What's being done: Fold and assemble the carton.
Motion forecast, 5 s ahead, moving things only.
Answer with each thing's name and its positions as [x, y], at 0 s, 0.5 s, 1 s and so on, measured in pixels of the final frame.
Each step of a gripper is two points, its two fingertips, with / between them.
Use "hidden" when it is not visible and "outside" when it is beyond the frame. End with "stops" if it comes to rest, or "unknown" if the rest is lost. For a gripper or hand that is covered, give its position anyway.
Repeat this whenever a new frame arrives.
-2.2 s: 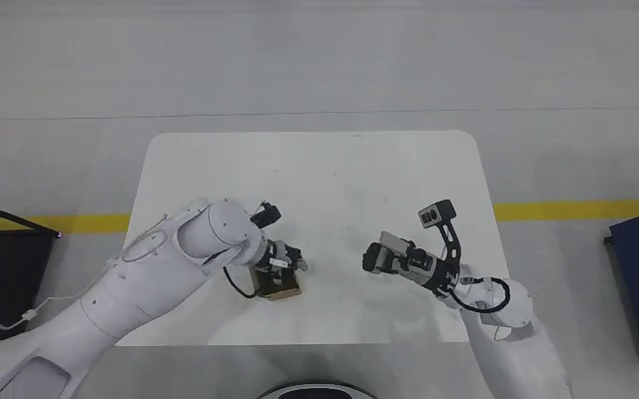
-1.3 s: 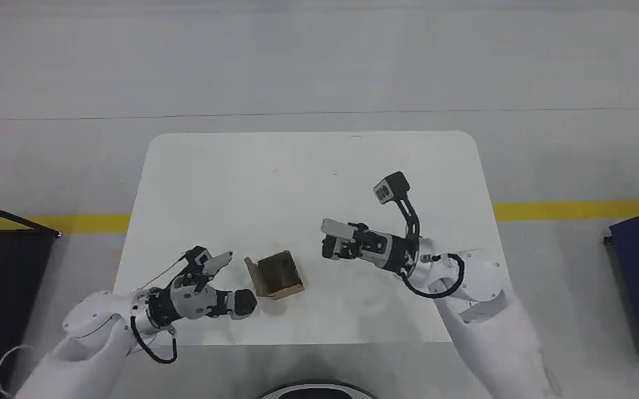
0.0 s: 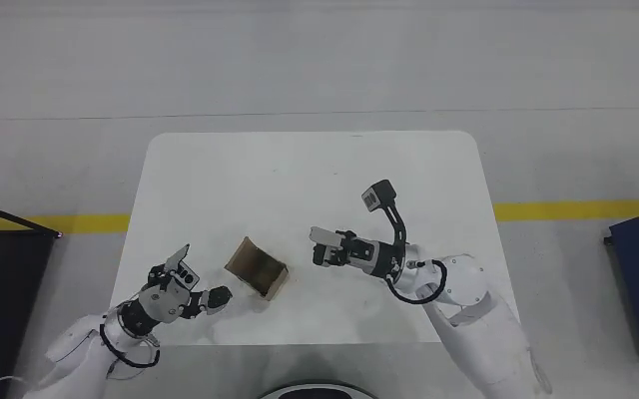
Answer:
left gripper: [189, 244]/[231, 293] [210, 234]/[240, 285] [221, 235]/[241, 283] [205, 242]/[221, 286] [198, 248]/[202, 281] [233, 275]/[216, 283] [238, 261]/[229, 270] stops
right gripper: [310, 232]/[313, 254] [313, 235]/[310, 256] [310, 238]/[306, 257] [302, 247]/[299, 260] [301, 254]/[291, 263] [293, 247]/[284, 265] [259, 260]/[269, 273] [254, 256]/[256, 269] [255, 258]/[254, 269] [251, 266]/[253, 272] [249, 269]/[252, 274]

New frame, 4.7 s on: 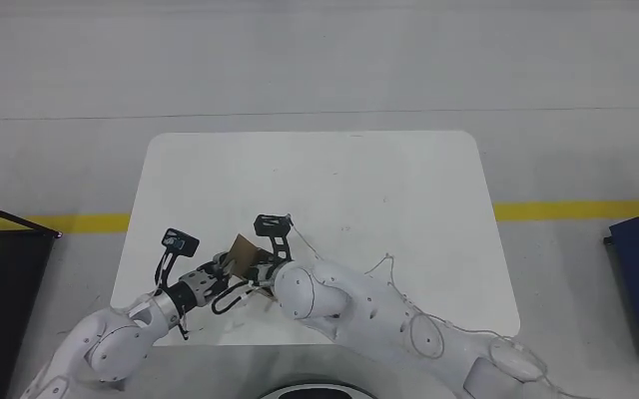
right gripper: [249, 269]/[252, 274] [250, 269]/[253, 274] [249, 269]/[253, 274] [247, 268]/[251, 273] [244, 267]/[249, 273] [244, 266]/[256, 267] [245, 266]/[267, 259] [245, 266]/[279, 250] [260, 257]/[275, 257] [277, 243]/[279, 251] [272, 253]/[276, 257]

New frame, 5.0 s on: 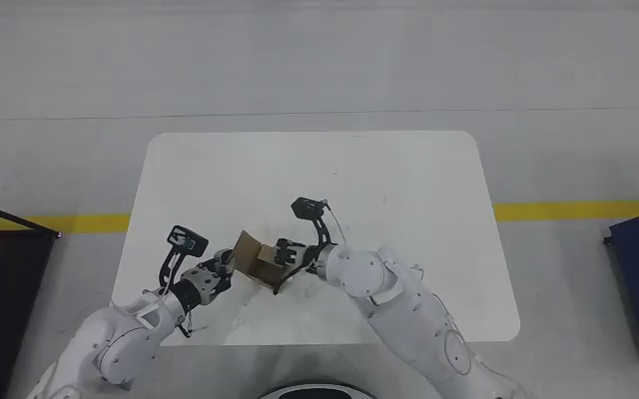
left gripper: [235, 257]/[232, 264] [236, 257]/[233, 264] [236, 257]/[233, 264] [236, 258]/[233, 265] [239, 259]/[235, 266] [210, 225]/[195, 245] [228, 233]/[213, 250] [246, 240]/[230, 254] [262, 246]/[246, 258] [267, 251]/[250, 261] [272, 255]/[255, 264]
right gripper: [272, 253]/[276, 257] [258, 264]/[260, 268] [260, 270]/[264, 273] [261, 264]/[265, 268] [265, 262]/[268, 266] [264, 263]/[267, 267] [270, 265]/[269, 265] [276, 268]/[272, 263] [282, 269]/[275, 262] [287, 268]/[284, 266] [292, 267]/[293, 270]

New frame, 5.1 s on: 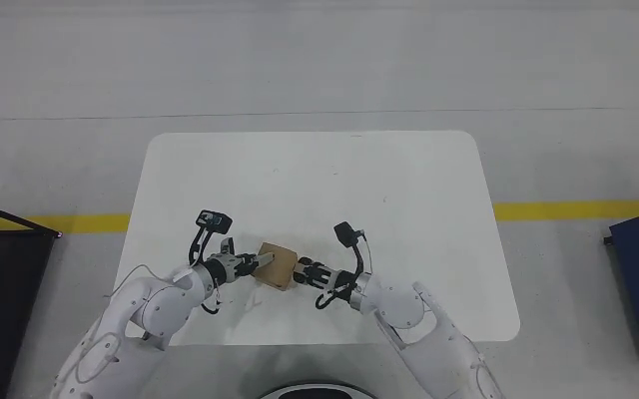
brown cardboard carton: [276, 266] [276, 266] [276, 266] [272, 263] [271, 262] [269, 261] [269, 260] [268, 258] [265, 253] stops
left gripper: [273, 256]/[256, 264] [274, 257]/[257, 265] [275, 257]/[258, 266] [277, 257]/[259, 266] [278, 257]/[260, 266] [278, 257]/[260, 266] [278, 257]/[260, 266] [278, 257]/[260, 266] [266, 251]/[251, 262] [254, 245]/[240, 257] [247, 245]/[231, 256]
right gripper: [294, 266]/[295, 271] [289, 268]/[291, 273] [285, 270]/[287, 275] [280, 268]/[282, 274] [280, 267]/[282, 273] [280, 267]/[285, 272] [278, 268]/[283, 273] [277, 269]/[282, 274] [274, 269]/[281, 274] stops

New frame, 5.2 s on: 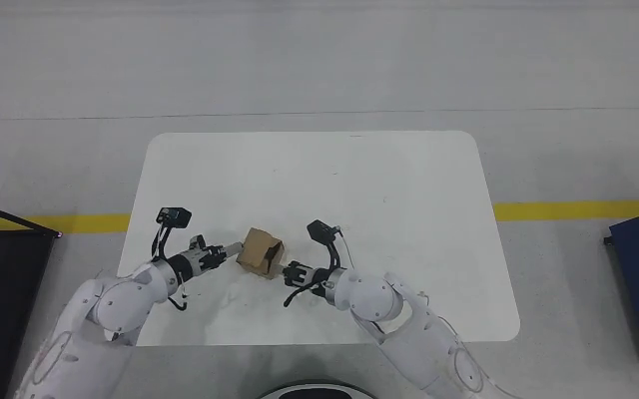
brown cardboard carton: [261, 253] [266, 255] [271, 256] [274, 257] stops
left gripper: [243, 245]/[227, 256] [250, 247]/[234, 258] [257, 249]/[242, 259] [262, 251]/[247, 260] [262, 251]/[247, 260] [262, 251]/[247, 260] stops
right gripper: [272, 267]/[283, 273] [279, 265]/[289, 272] [287, 263]/[295, 270] [292, 262]/[299, 269] [293, 261]/[299, 269] [294, 265]/[301, 271] [294, 264]/[302, 271] [295, 263]/[303, 271] [293, 262]/[302, 270] [285, 262]/[294, 268] [291, 265]/[297, 270]

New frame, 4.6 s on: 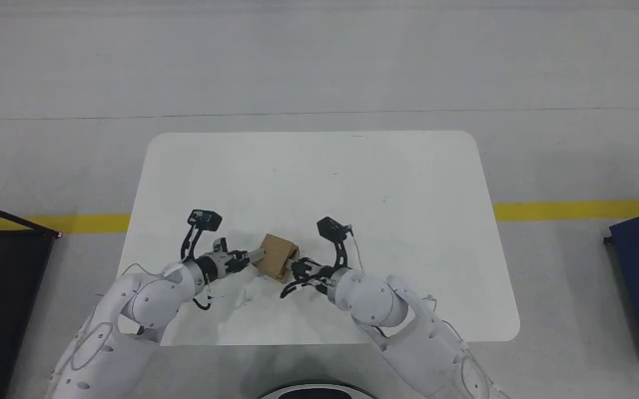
right gripper: [286, 262]/[294, 268] [292, 265]/[297, 270] [286, 260]/[295, 268] [285, 260]/[294, 267] [285, 260]/[293, 267] [288, 259]/[297, 266] [289, 259]/[298, 266] [294, 246]/[302, 257] [297, 247]/[303, 257] [294, 256]/[299, 264] [290, 262]/[297, 269]

